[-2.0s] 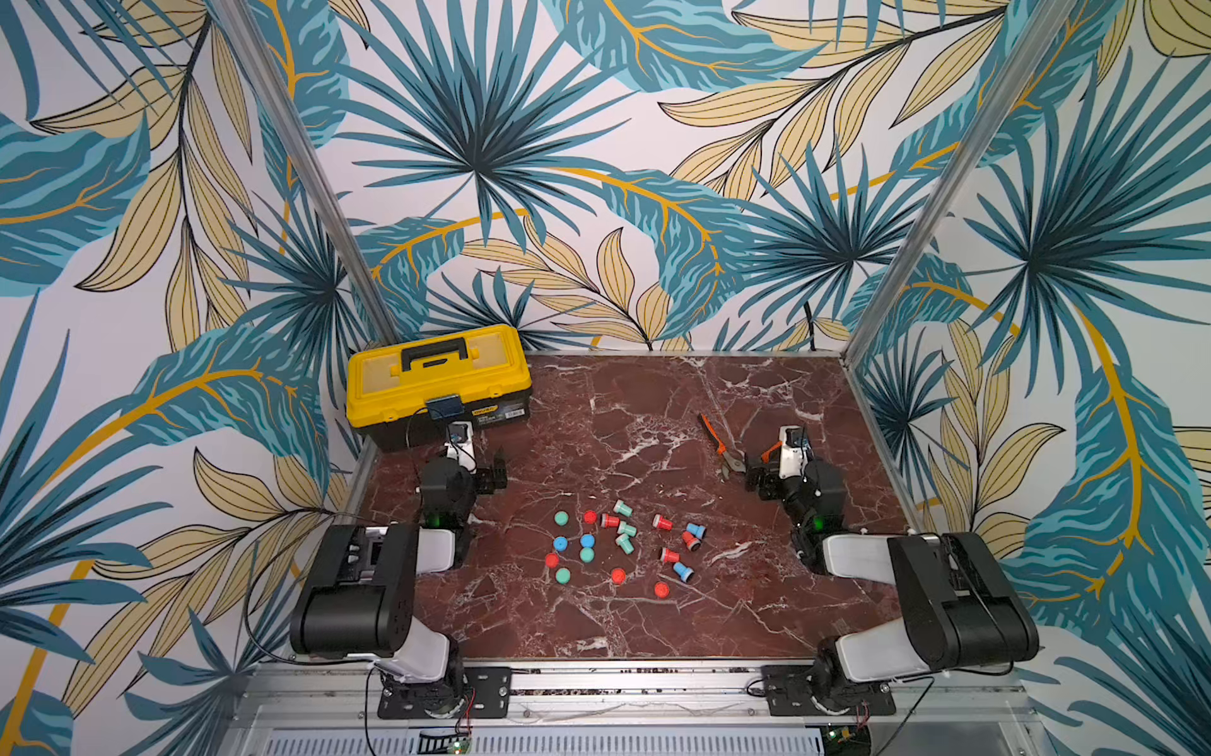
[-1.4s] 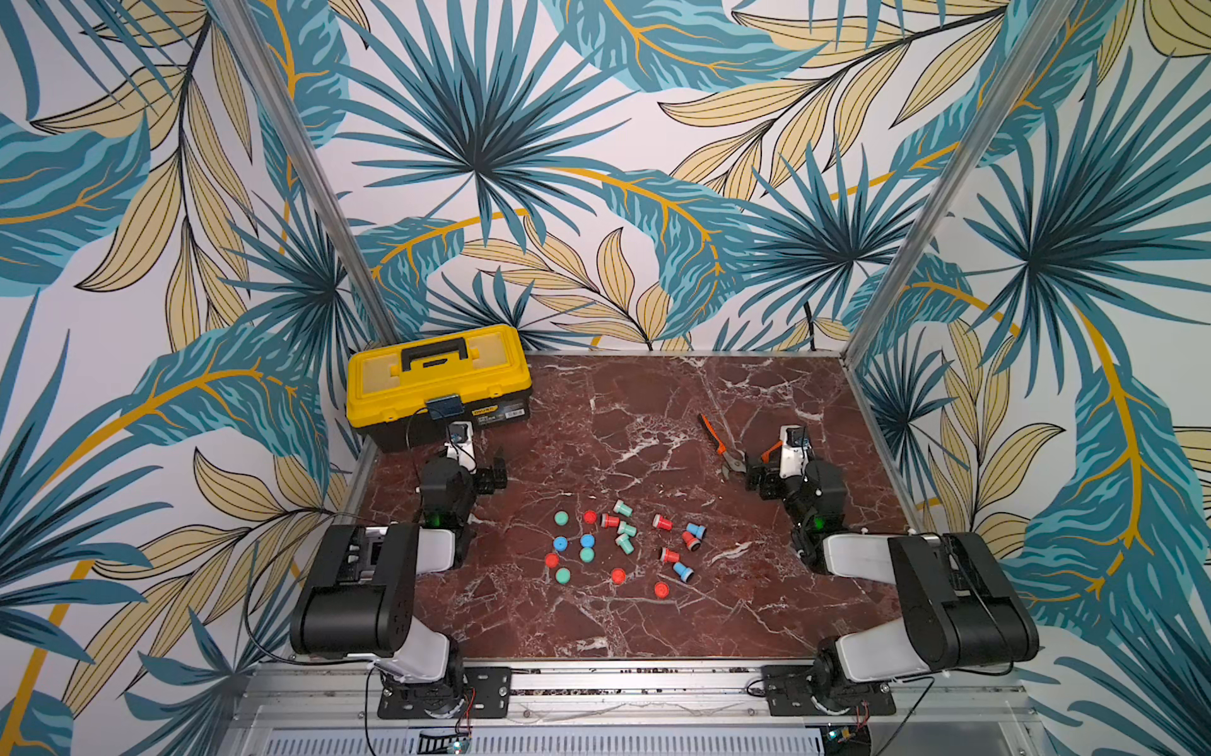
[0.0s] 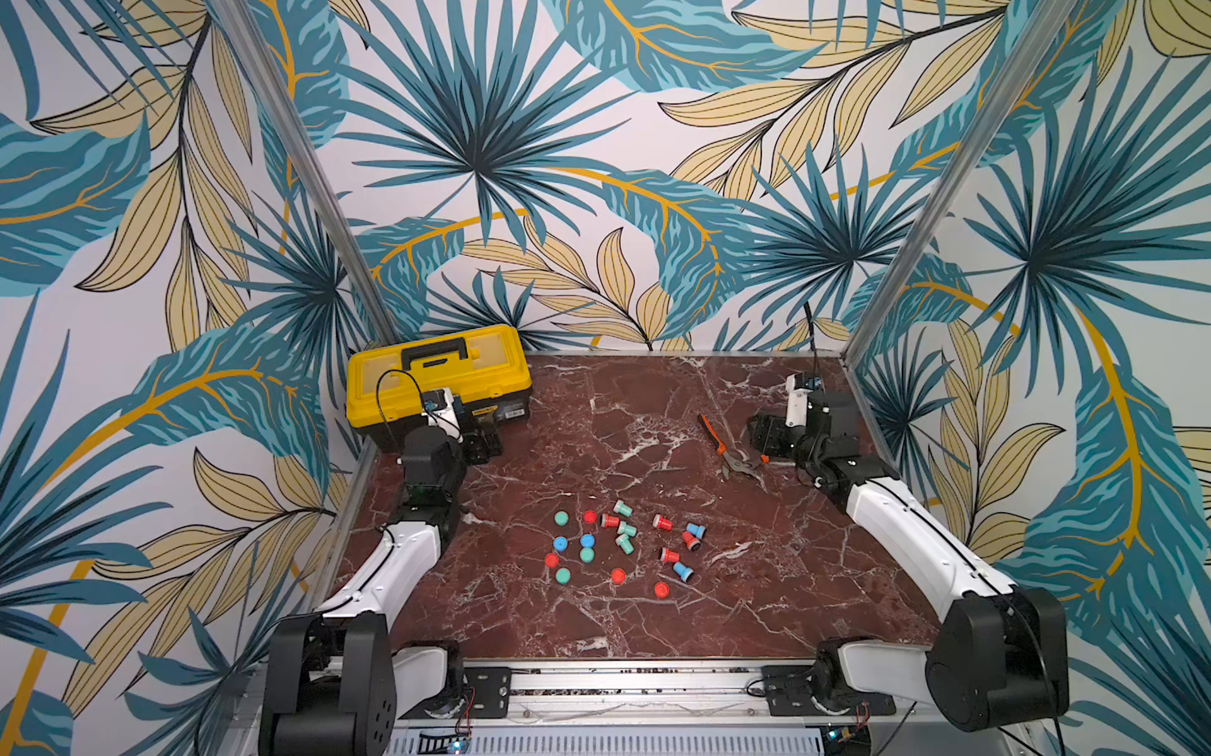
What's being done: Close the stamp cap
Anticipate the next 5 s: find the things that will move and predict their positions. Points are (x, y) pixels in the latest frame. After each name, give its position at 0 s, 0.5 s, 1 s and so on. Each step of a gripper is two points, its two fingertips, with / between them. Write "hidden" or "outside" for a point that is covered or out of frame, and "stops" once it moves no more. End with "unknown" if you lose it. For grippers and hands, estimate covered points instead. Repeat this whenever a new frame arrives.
red stamp: (660, 522) (660, 522) (660, 522) (660, 522) hidden hidden hidden hidden (653, 487) (655, 484) hidden
robot's left gripper: (448, 422)/(494, 414) (439, 417)/(487, 407) (424, 449)/(472, 433) (425, 449)/(473, 433) (426, 449)/(474, 433) (427, 449)/(474, 433) (428, 449)/(475, 433) (442, 448)/(488, 432) (571, 454)/(608, 453) (631, 465)/(655, 469) (642, 473)/(667, 477)
robot's right gripper: (748, 422)/(780, 425) (686, 483)/(708, 477) (674, 522)/(689, 513) (666, 529)/(676, 520) (665, 529)/(674, 519) (662, 524)/(668, 516) (663, 523)/(668, 517) (656, 505)/(661, 500) (653, 500)/(656, 492) (652, 491)/(656, 482) (653, 489)/(656, 480)

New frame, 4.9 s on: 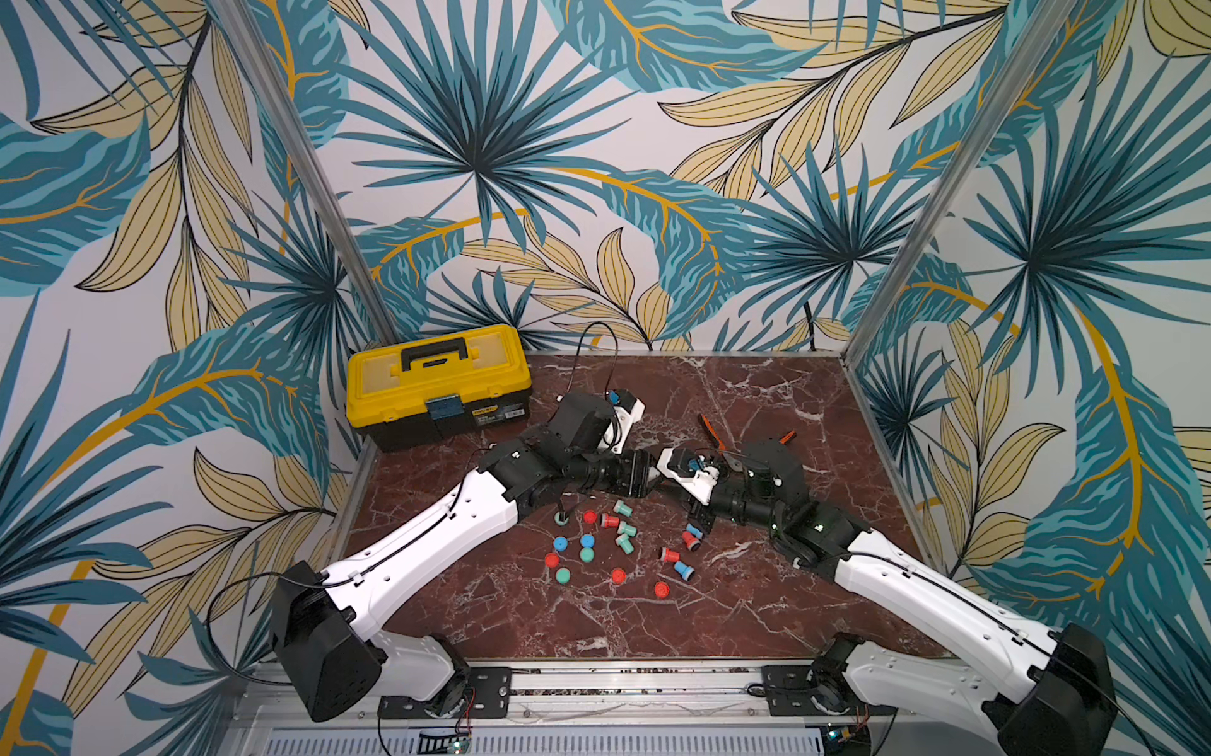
robot's left gripper: (641, 472)/(666, 475) (651, 479)/(668, 482) (655, 480)/(666, 483) (657, 457)/(667, 460) (662, 430)/(668, 430) (665, 428)/(670, 428) (663, 427)/(668, 427) (665, 424)/(668, 424) (665, 423)/(669, 424) (648, 417)/(661, 421) (569, 396)/(599, 397)
robot's right gripper: (653, 489)/(656, 480) (654, 491)/(657, 482) (655, 492)/(659, 483) (665, 478)/(674, 458) (680, 458)/(691, 433) (668, 454)/(676, 430) (663, 448)/(669, 429) (663, 445)/(668, 429) (661, 443)/(665, 428) (661, 439)/(665, 427) (663, 432)/(668, 423)

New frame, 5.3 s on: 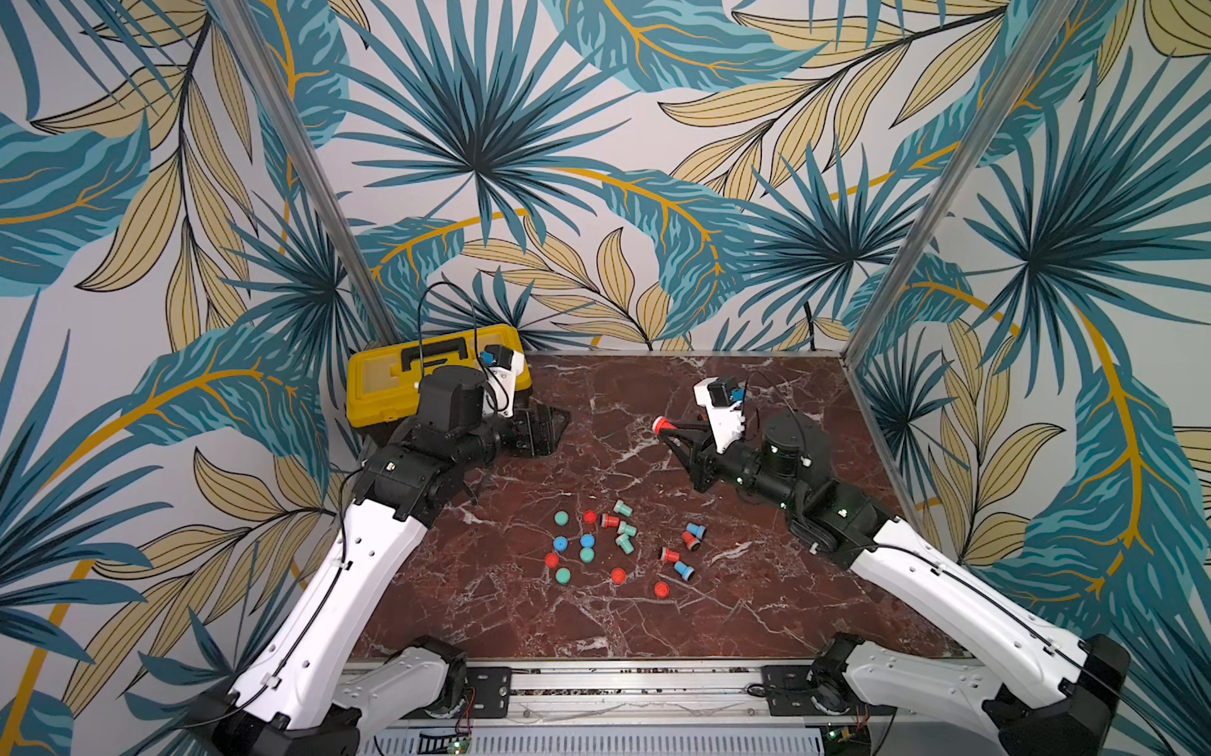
red stamp: (664, 427) hidden hidden hidden hidden hidden hidden hidden hidden hidden (677, 467)
red cap: (662, 590) (662, 590) (662, 590) (662, 590) (662, 590) hidden hidden hidden hidden hidden (677, 471)
robot's left gripper: (531, 417)/(568, 417) (494, 443)/(534, 445) (482, 437)/(526, 444) (475, 437)/(522, 446) (474, 437)/(521, 446) (474, 437)/(521, 446) (476, 438)/(523, 447) (477, 438)/(524, 448) (474, 439)/(522, 446) (467, 444)/(515, 450) (465, 448)/(513, 453)
robot's right gripper: (660, 437)/(666, 433) (663, 499)/(670, 498) (664, 560)/(671, 560) (658, 588)/(665, 587) (661, 591)/(669, 590) (663, 591)/(671, 590) (666, 593)/(674, 592) (666, 596)/(674, 593) (661, 584)/(668, 581) (662, 491)/(669, 490) (677, 467)/(684, 467)

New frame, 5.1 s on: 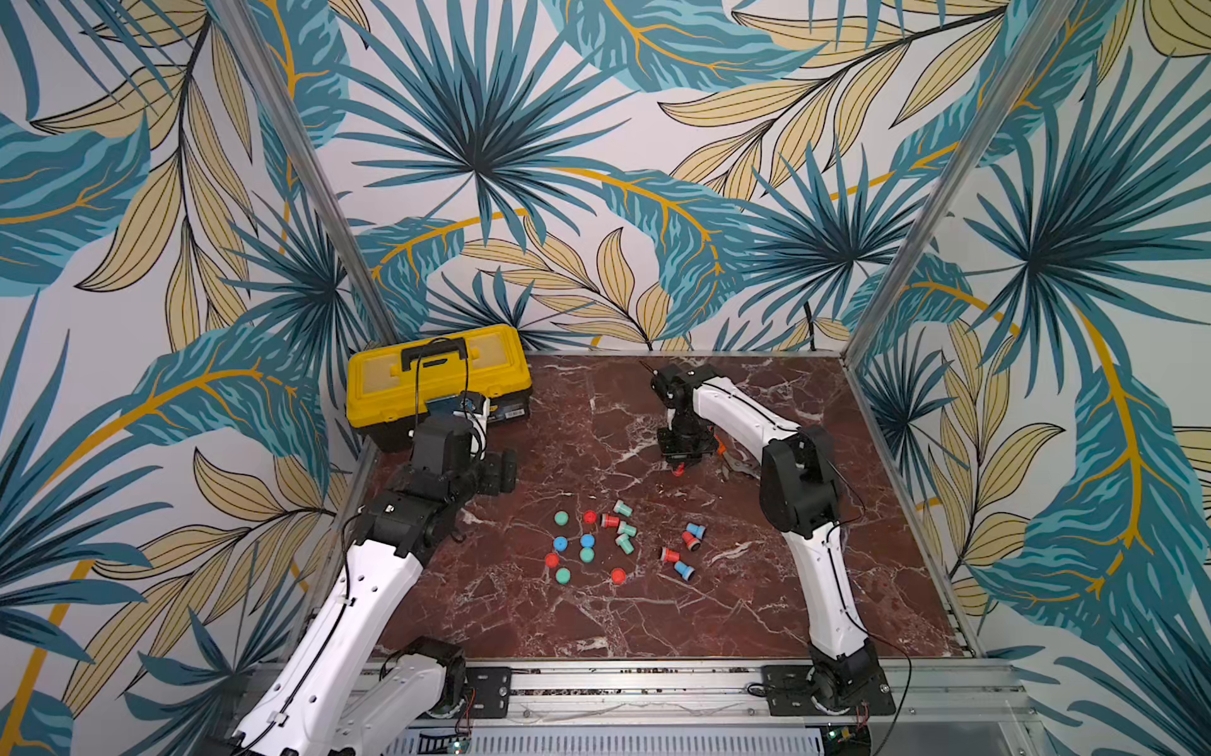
green stamp: (624, 544) (624, 544) (624, 544) (624, 544) hidden hidden hidden hidden (623, 508) (623, 507) hidden
robot's left gripper: (465, 449)/(513, 453) (465, 449)/(513, 453) (465, 449)/(513, 453) (466, 449)/(513, 453) (465, 449)/(513, 453) (465, 449)/(513, 453) (465, 449)/(513, 453) (481, 452)/(525, 455) (534, 466)/(569, 468) (604, 482)/(626, 487) (618, 491)/(638, 495)
robot's right gripper: (677, 468)/(684, 468) (671, 468)/(688, 467) (680, 454)/(698, 452) (684, 527)/(698, 521) (638, 546)/(650, 540) (626, 551)/(639, 546) (629, 550)/(637, 547) (627, 541)/(634, 537) (622, 519)/(627, 512) (625, 510)/(629, 501) (624, 508)/(628, 498)

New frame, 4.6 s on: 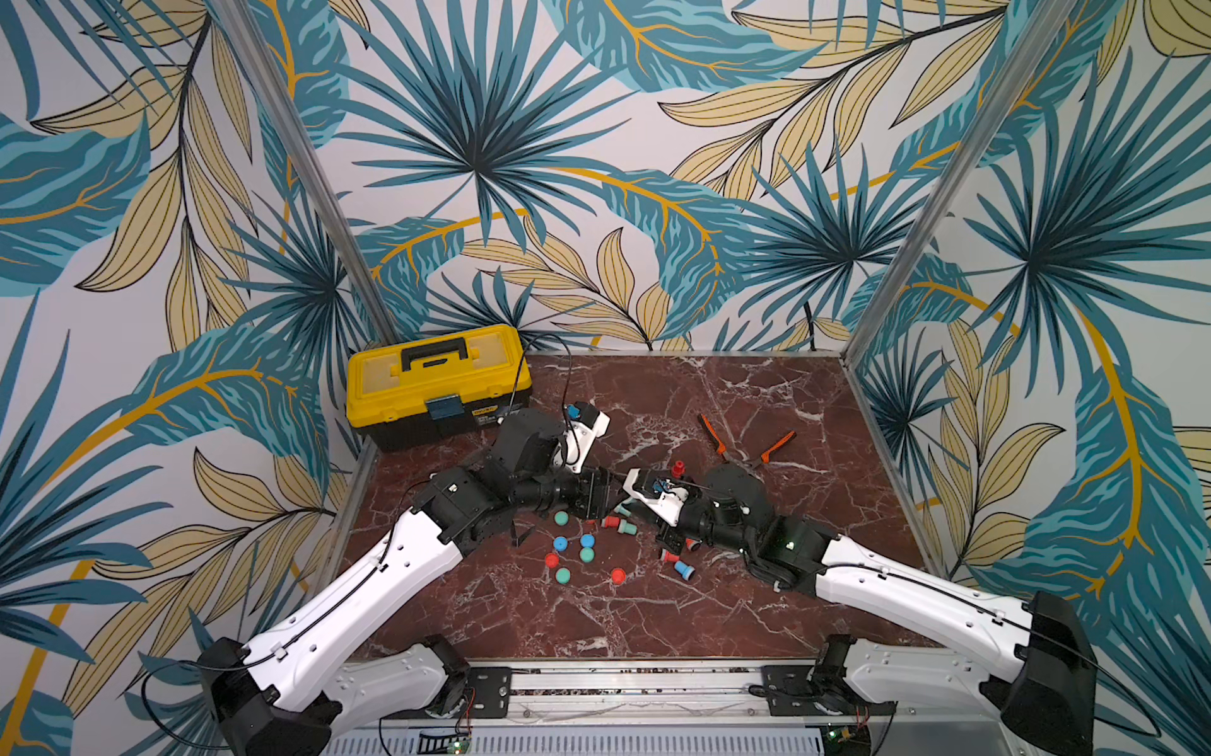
green stamp: (623, 507) hidden hidden (609, 461) (609, 442) (612, 440) (611, 437) (608, 435) (609, 429) (611, 441) hidden
robot's left gripper: (611, 484)/(631, 489) (621, 492)/(640, 496) (627, 494)/(638, 497) (608, 459)/(618, 461) (602, 434)/(605, 434) (604, 432)/(606, 433) (605, 432)/(606, 434) (602, 431)/(603, 433) (592, 423)/(597, 429) (528, 400)/(555, 405) (471, 432)/(506, 433)
robot's right gripper: (625, 509)/(629, 499) (625, 508)/(629, 499) (627, 509)/(631, 500) (638, 486)/(652, 457) (624, 464)/(637, 430) (603, 465)/(610, 440) (600, 456)/(605, 439) (598, 455)/(602, 437) (600, 447)/(603, 436) (608, 452)/(613, 444) (595, 508)/(602, 505)

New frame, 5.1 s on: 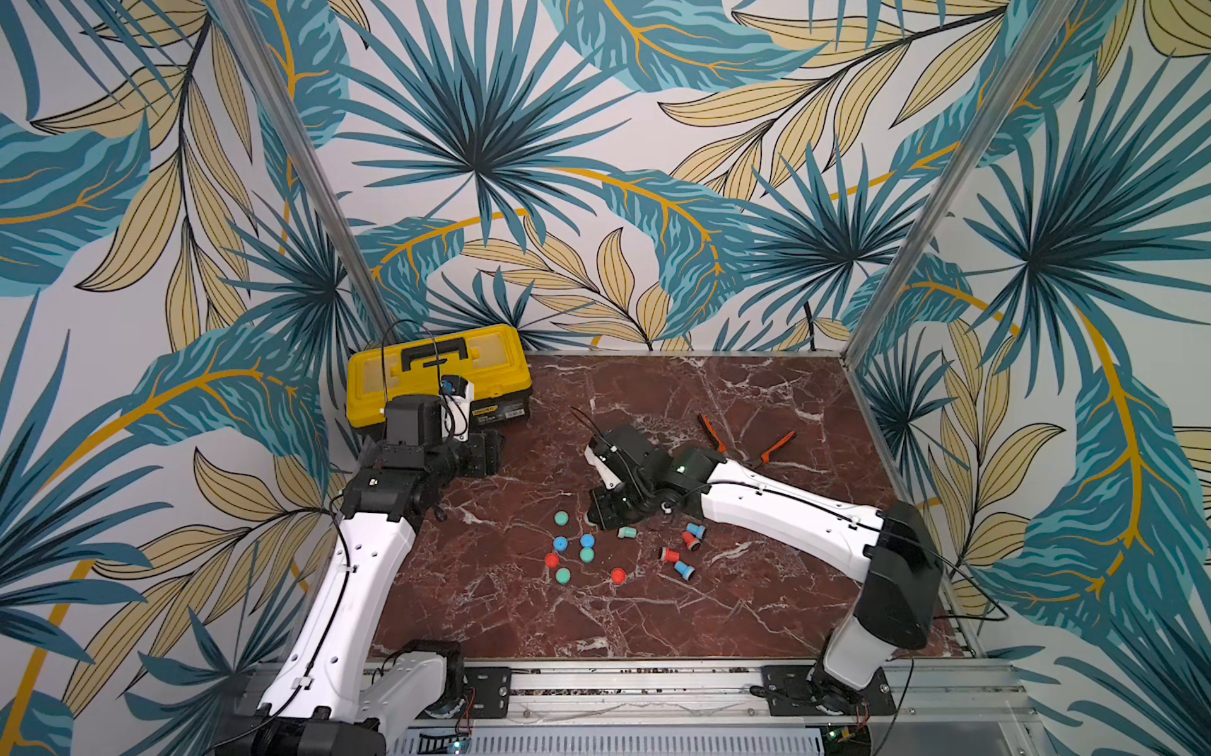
green stamp: hidden hidden hidden hidden hidden (602, 561) (603, 559) (617, 522) (641, 471) (657, 471) (657, 471)
green cap: (587, 554) (587, 554) (587, 554) (587, 554) (589, 556) (601, 565) (603, 563) (617, 525) (641, 474) (657, 474) (657, 474)
robot's right gripper: (593, 520)/(599, 518) (593, 547)/(600, 545) (588, 552)/(595, 550) (588, 553)/(595, 552) (591, 556)/(598, 554) (602, 562)/(609, 559) (602, 563)/(609, 560) (605, 526)/(612, 524) (648, 463)/(654, 462) (655, 470)/(663, 469) (651, 466)/(666, 463)

